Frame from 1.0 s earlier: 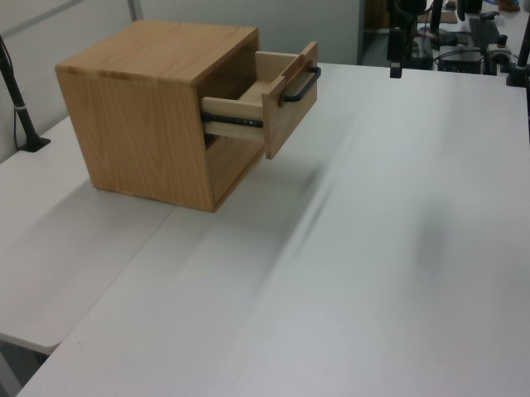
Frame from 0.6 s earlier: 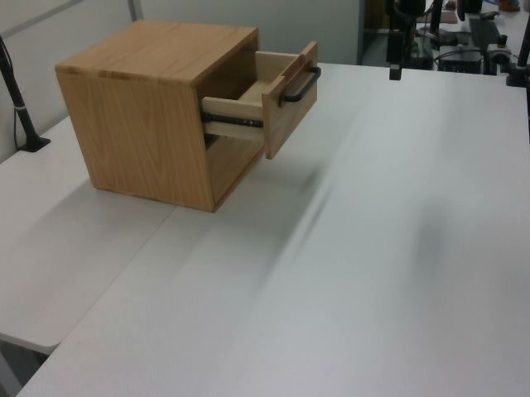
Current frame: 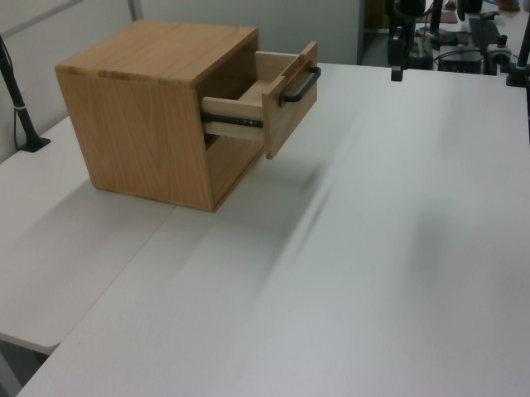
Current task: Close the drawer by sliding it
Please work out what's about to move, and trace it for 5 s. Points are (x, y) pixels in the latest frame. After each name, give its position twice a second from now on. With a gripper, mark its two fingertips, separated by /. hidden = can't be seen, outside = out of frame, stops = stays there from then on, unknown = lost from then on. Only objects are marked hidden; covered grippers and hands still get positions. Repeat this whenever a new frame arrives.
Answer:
wooden drawer with black handle: (253, 97) (253, 97) (253, 97) (253, 97) (232, 94) (207, 91) (196, 89) stops
gripper: (402, 68)/(396, 80) (397, 81)/(397, 82) (370, 92)/(370, 93) (323, 97)/(323, 97) (295, 93)/(295, 93) (261, 83)/(261, 83) (250, 78)/(250, 78) (263, 85)/(263, 85) (322, 88)/(322, 88) (389, 66)/(388, 67) (404, 59)/(398, 73)

